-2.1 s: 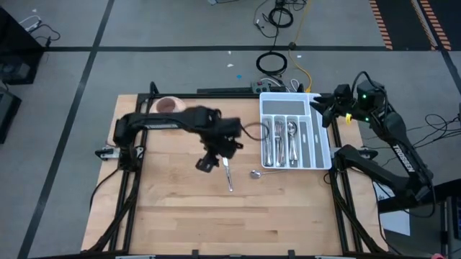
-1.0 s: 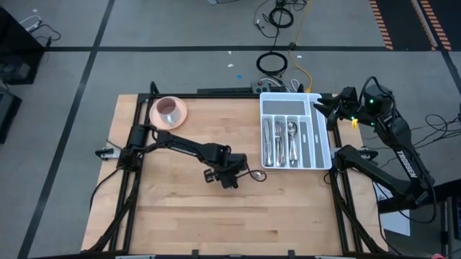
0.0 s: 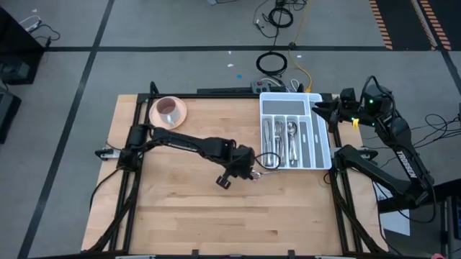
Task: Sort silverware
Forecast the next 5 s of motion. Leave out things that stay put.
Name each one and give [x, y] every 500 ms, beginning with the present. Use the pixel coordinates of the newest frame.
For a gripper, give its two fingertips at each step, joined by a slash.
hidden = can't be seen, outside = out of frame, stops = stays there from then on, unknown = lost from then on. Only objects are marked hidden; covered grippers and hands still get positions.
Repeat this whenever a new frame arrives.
silver knife: hidden hidden [233, 161] [233, 161] [234, 155] [238, 140] [241, 125] [264, 116] [268, 132] [267, 139] [267, 140]
robot's left gripper: [240, 173]/[240, 173] [233, 145]/[233, 145] [208, 127]/[208, 128] [199, 130]/[200, 132] [188, 125]/[188, 128] [173, 119]/[173, 121] [160, 113]/[160, 115] [160, 115]/[160, 117] stops
robot's right gripper: [311, 107]/[314, 103] [281, 141]/[282, 136] [252, 166]/[254, 159] [242, 172]/[245, 164] [248, 172]/[248, 172] [234, 173]/[234, 173] [247, 136]/[247, 136] [275, 122]/[275, 122] [271, 145]/[271, 145] [270, 147]/[270, 147] [265, 148]/[269, 148]

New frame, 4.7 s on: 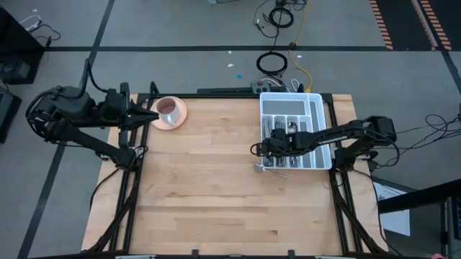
robot's left gripper: [160, 115]/[161, 117] [171, 119]/[171, 121] [214, 141]/[215, 142] [248, 159]/[250, 159] [246, 165]/[251, 165] [253, 166]/[258, 165] [253, 177]/[256, 177] [253, 177]/[256, 178] [252, 183]/[254, 184] [254, 177]/[256, 177] [253, 172]/[257, 172]
robot's right gripper: [267, 149]/[267, 149] [263, 146]/[270, 145] [278, 125]/[285, 124] [296, 122]/[302, 120] [298, 122]/[304, 119] [298, 123]/[304, 119] [298, 123]/[305, 120] [297, 126]/[303, 122] stops

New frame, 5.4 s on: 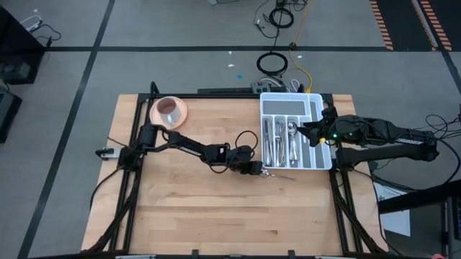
silver spoon: [277, 176] [279, 181] [279, 181] [279, 181] [279, 181] [276, 183] [269, 179] [284, 152] [293, 137] [293, 139] [293, 140]
robot's left gripper: [254, 175]/[257, 175] [256, 181]/[257, 181] [259, 180]/[259, 180] [250, 154]/[250, 154] [242, 150]/[242, 150] [235, 151]/[235, 151] [226, 144]/[226, 144] [218, 142]/[218, 142] [189, 121]/[189, 121] [183, 140]/[183, 140] [175, 139]/[175, 139]
robot's right gripper: [297, 128]/[302, 124] [297, 128]/[302, 124] [293, 149]/[297, 141] [284, 184]/[285, 173] [276, 188]/[277, 178] [276, 185]/[276, 185] [258, 177]/[258, 177] [276, 131]/[276, 131] [298, 134]/[298, 134] [292, 131]/[292, 131] [292, 139]/[292, 139]

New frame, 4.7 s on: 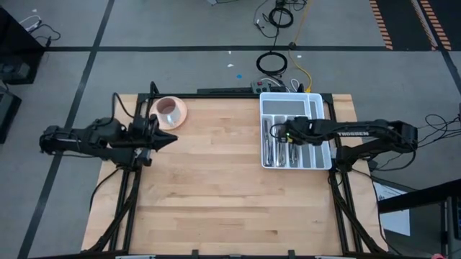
robot's left gripper: [179, 139]/[179, 139] [173, 140]/[173, 140] [172, 144]/[172, 144] [173, 143]/[173, 143] [170, 135]/[170, 135] [167, 157]/[166, 157] [172, 167]/[172, 168] [175, 169]/[175, 169] [181, 159]/[181, 160] stops
robot's right gripper: [291, 137]/[291, 137] [290, 139]/[291, 139] [290, 135]/[293, 135] [301, 125]/[301, 123] [313, 148]/[313, 146] [309, 164]/[308, 163] [307, 171]/[306, 169] [299, 174]/[298, 173] stops

